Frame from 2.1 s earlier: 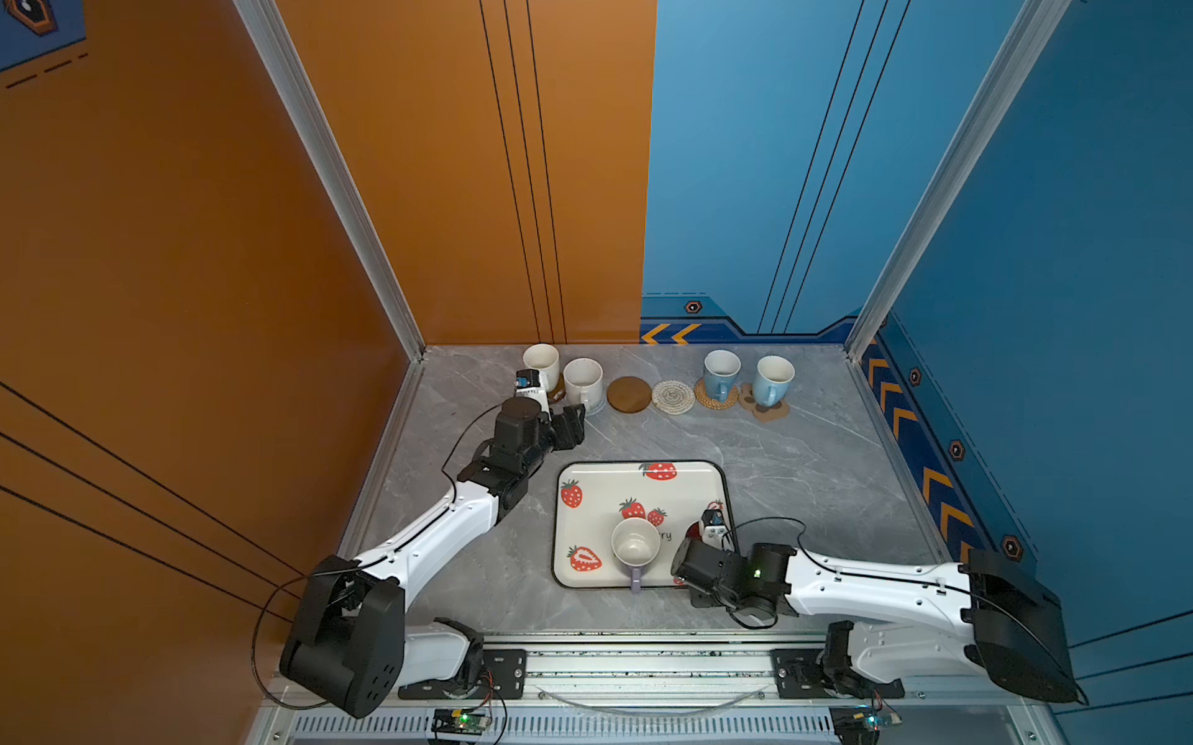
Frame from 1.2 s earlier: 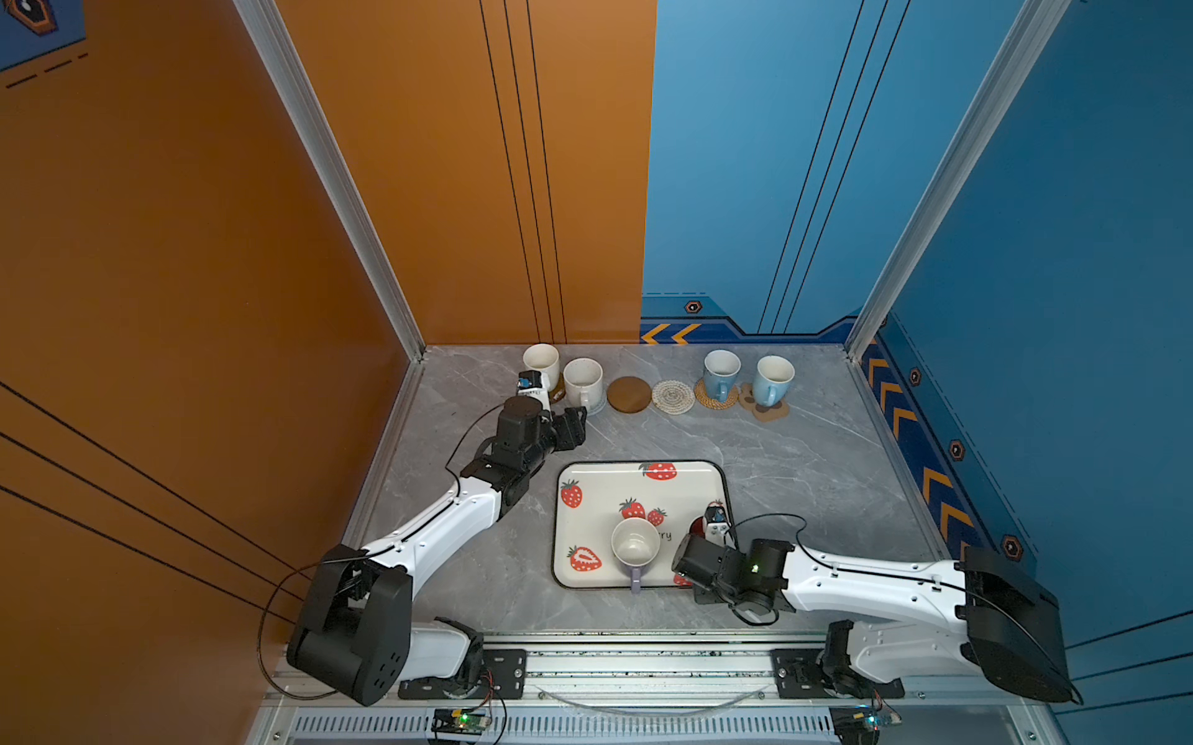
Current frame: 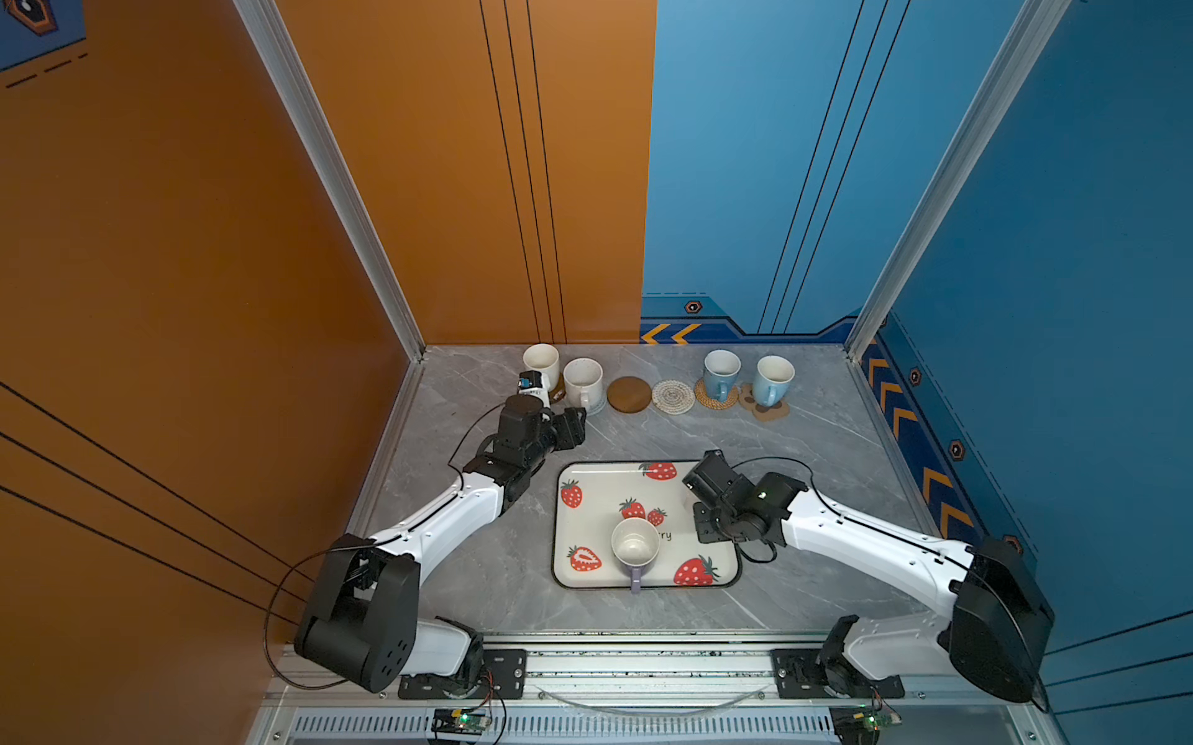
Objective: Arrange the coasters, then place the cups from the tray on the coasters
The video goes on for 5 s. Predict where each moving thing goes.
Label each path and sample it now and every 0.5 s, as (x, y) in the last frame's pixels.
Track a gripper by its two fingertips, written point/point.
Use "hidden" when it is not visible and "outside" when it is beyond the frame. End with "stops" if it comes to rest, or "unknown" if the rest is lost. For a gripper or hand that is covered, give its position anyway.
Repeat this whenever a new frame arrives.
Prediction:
white mug with red interior: hidden (684, 456) (676, 429) (673, 410) (674, 396) (676, 386) stops
right gripper: (701, 505)/(710, 503) (684, 471)/(693, 469) (676, 444)/(685, 442) (673, 425)/(682, 423) (674, 409)/(683, 408) (675, 399)/(684, 397) stops

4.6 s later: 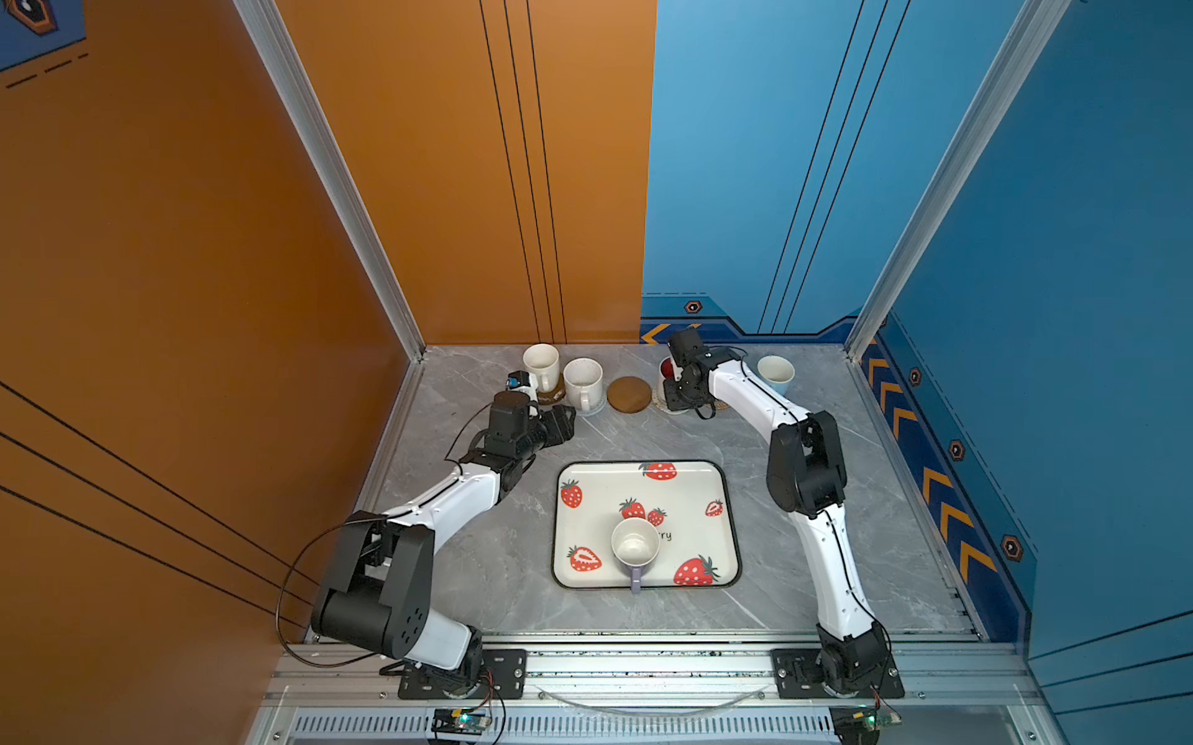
left gripper: (542, 402)/(572, 408) (544, 402)/(574, 409) (544, 402)/(574, 410) (544, 402)/(574, 410) (544, 402)/(574, 410) (544, 402)/(574, 410) (544, 402)/(574, 410) (543, 401)/(573, 407) (552, 399)/(583, 403) (573, 397)/(605, 401) (592, 403)/(625, 409)
right gripper: (673, 393)/(682, 391) (673, 394)/(682, 393) (673, 395)/(682, 393) (673, 396)/(682, 394) (672, 397)/(684, 395) (670, 397)/(688, 394) (670, 397)/(694, 392) (675, 396)/(703, 389) (681, 394)/(711, 387) stops

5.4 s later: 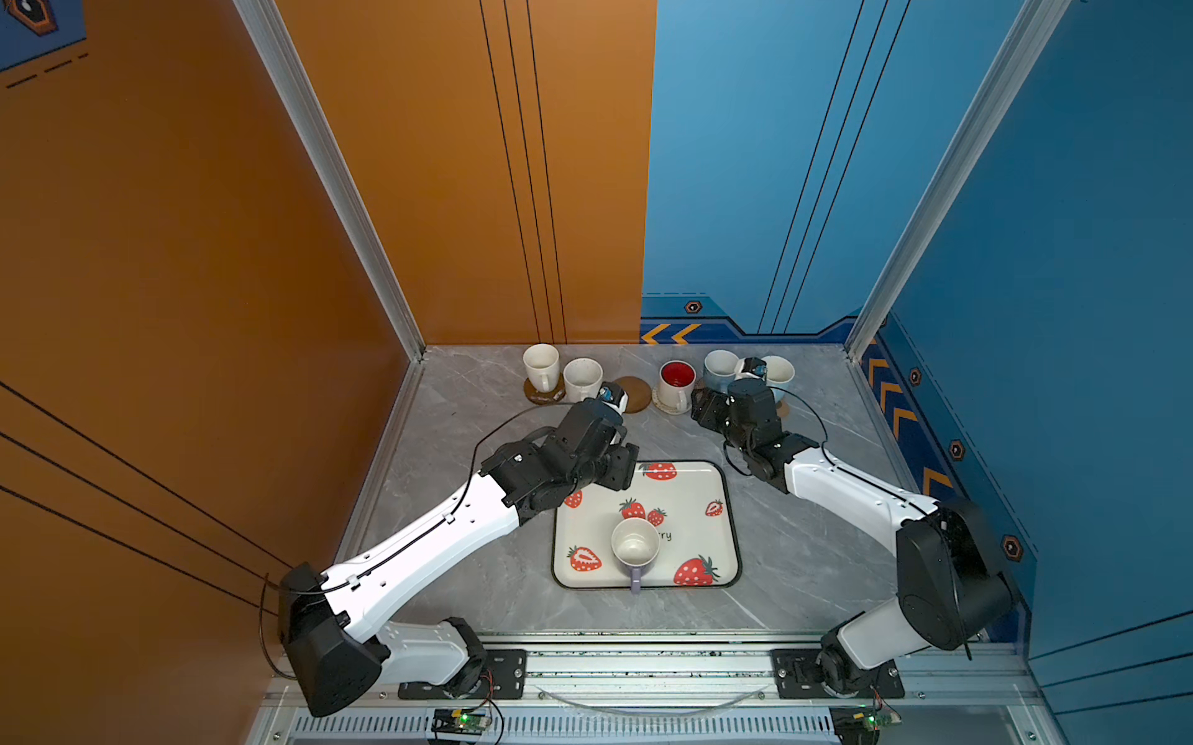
left gripper: (606, 438)/(636, 449) (624, 507)/(654, 523) (629, 538)/(659, 553) (632, 555)/(661, 569) (630, 561)/(660, 574) (629, 561)/(656, 572) (628, 562)/(652, 570) (630, 562)/(648, 568) (632, 564)/(642, 566) stops

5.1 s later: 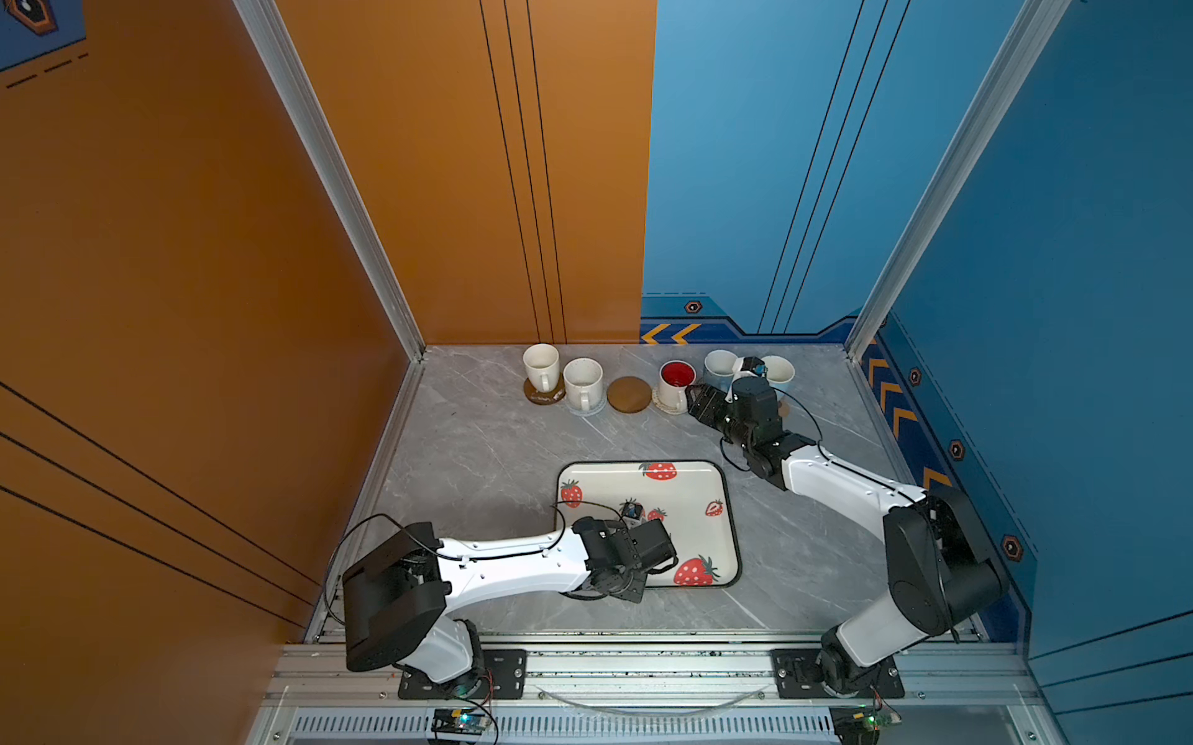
left gripper: (630, 561)/(639, 562) (626, 548)/(636, 549) (625, 486)/(634, 488) (627, 434)/(637, 436) (629, 403)/(638, 405) (630, 393)/(639, 394) stops

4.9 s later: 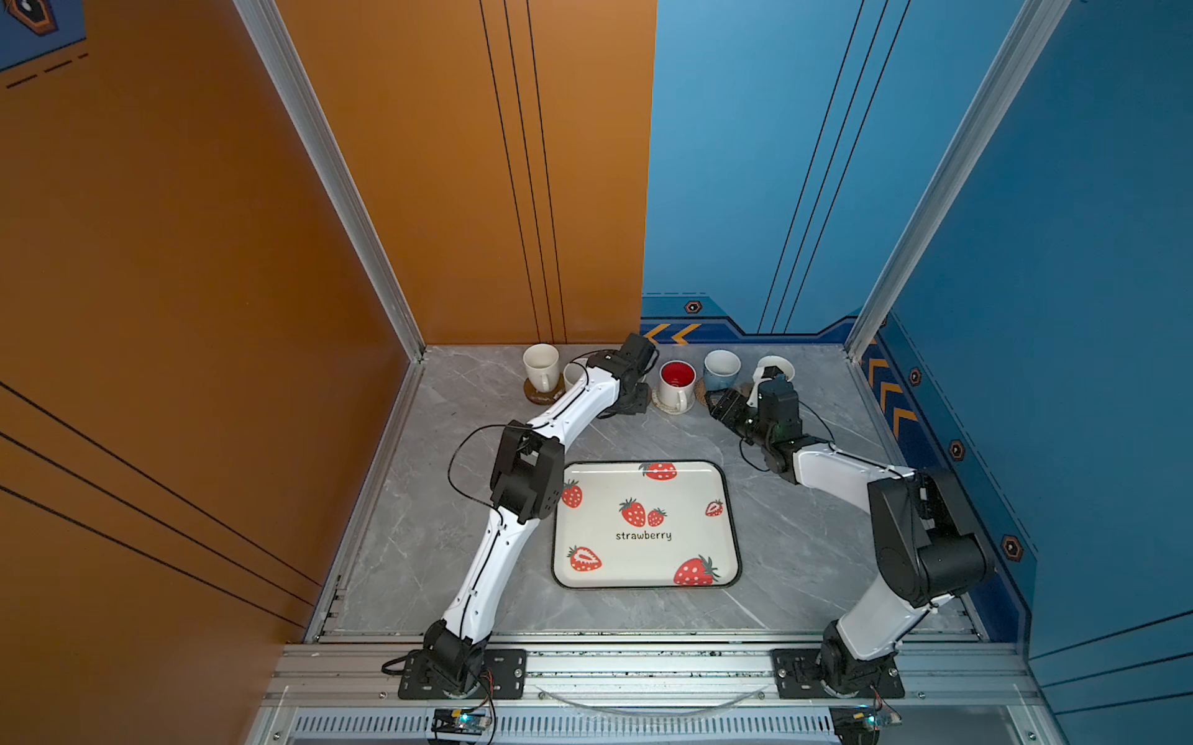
left gripper: (626, 393)/(636, 395) (626, 393)/(636, 395) (624, 393)/(634, 395) (624, 393)/(634, 395) (624, 393)/(634, 395) (622, 393)/(637, 395) (619, 391)/(641, 394) (618, 386)/(645, 391) (616, 380)/(646, 386) (608, 376)/(639, 384) (504, 413)/(545, 415)
right gripper: (708, 393)/(736, 387) (708, 393)/(736, 387) (708, 393)/(736, 387) (707, 394)/(735, 387) (705, 395)/(733, 387) (704, 395)/(733, 387) (703, 395)/(733, 387) (702, 394)/(732, 387) (705, 391)/(737, 387) (716, 387)/(751, 386) (770, 417)/(812, 418)

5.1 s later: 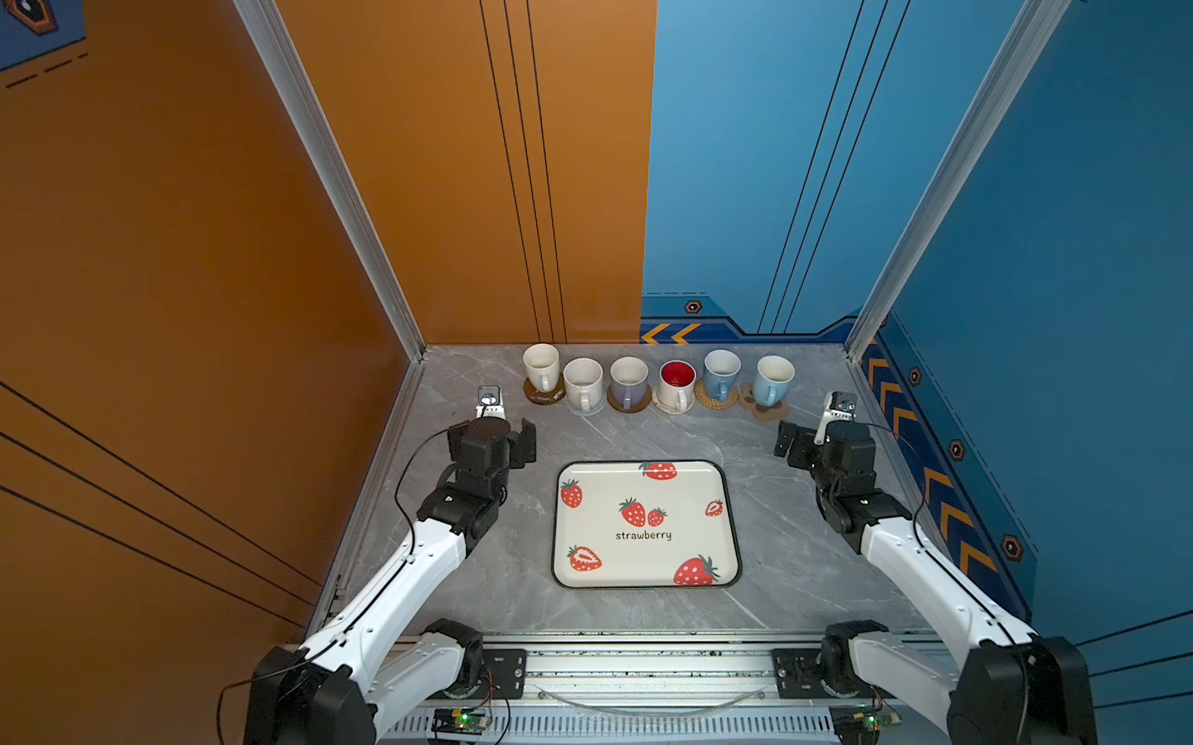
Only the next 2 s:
left gripper: (483, 421)/(526, 421) (452, 438)/(502, 432) (456, 448)/(504, 444) (467, 450)/(512, 450) (468, 445)/(513, 445)

